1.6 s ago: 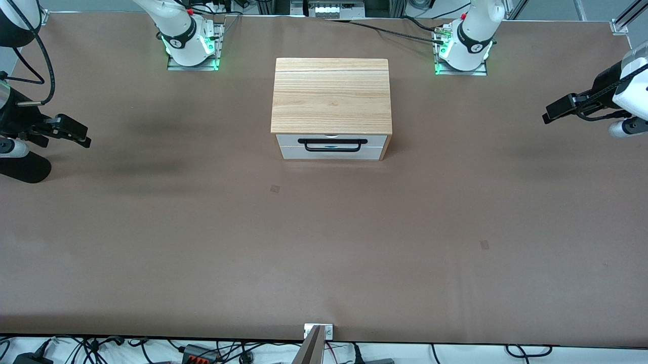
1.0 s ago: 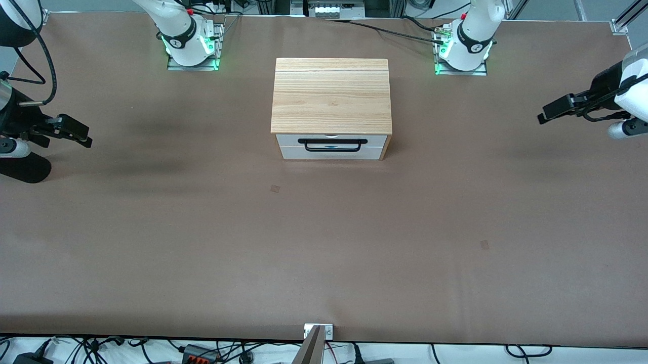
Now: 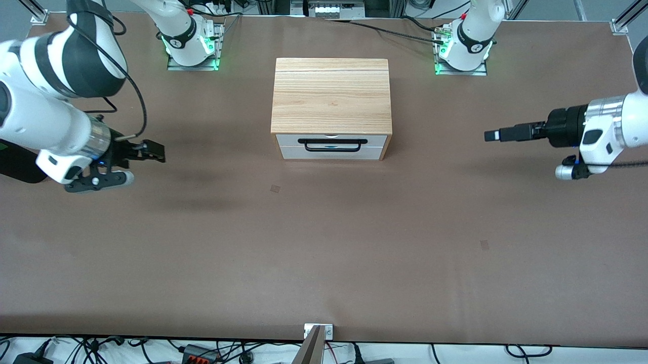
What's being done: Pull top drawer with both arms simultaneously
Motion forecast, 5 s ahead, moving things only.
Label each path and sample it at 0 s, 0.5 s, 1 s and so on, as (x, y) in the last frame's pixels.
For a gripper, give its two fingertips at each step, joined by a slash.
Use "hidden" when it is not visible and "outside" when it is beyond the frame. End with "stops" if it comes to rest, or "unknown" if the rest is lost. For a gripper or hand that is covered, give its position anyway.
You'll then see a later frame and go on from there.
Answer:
robot's left gripper: (484, 137)/(503, 134) (427, 173)/(437, 174) (401, 171)/(410, 182) (385, 160)/(386, 171) (370, 152)/(366, 161) (366, 142)/(361, 150) (360, 142)/(356, 150) (353, 141)/(350, 147) (351, 144)/(350, 146) (351, 145)/(350, 147) (353, 153)/(352, 155)
robot's right gripper: (131, 164)/(163, 159) (221, 169)/(239, 160) (273, 176)/(279, 162) (306, 165)/(308, 152) (310, 156)/(312, 144) (317, 151)/(318, 140) (321, 145)/(321, 143) (321, 145)/(321, 143) (321, 145)/(321, 143) (321, 146)/(321, 144) (323, 155)/(323, 153)

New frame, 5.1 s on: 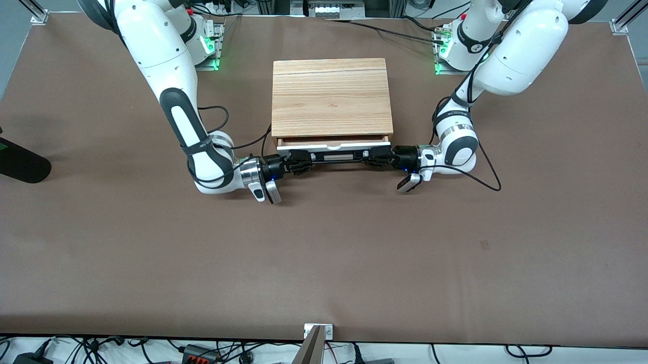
white-fronted top drawer with black handle: (333, 148) (334, 154) (335, 160) stops
robot's left gripper: (354, 155)/(353, 157) (354, 169)/(353, 171) (356, 179)/(355, 181) (357, 180)/(356, 184) (363, 179)/(360, 189) (389, 189)/(386, 200) (425, 195)/(428, 210) (477, 180)/(494, 200) (540, 143)/(566, 167) (556, 131)/(586, 154) (567, 138)/(610, 148)
robot's right gripper: (324, 158)/(324, 156) (324, 171)/(324, 169) (325, 182)/(324, 180) (315, 198)/(314, 192) (310, 203)/(309, 192) (301, 212)/(302, 202) (270, 204)/(281, 194) (214, 188)/(232, 181) (155, 174)/(183, 172) (74, 172)/(112, 171) (39, 166)/(77, 169)

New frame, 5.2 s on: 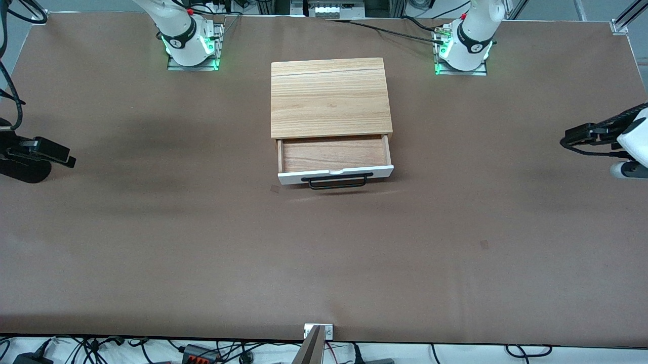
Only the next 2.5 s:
robot's left gripper: (566, 143)/(610, 145) (562, 145)/(602, 138) (559, 132)/(598, 127) stops
robot's right gripper: (33, 161)/(72, 164) (49, 146)/(86, 149) (50, 140)/(87, 142) stops

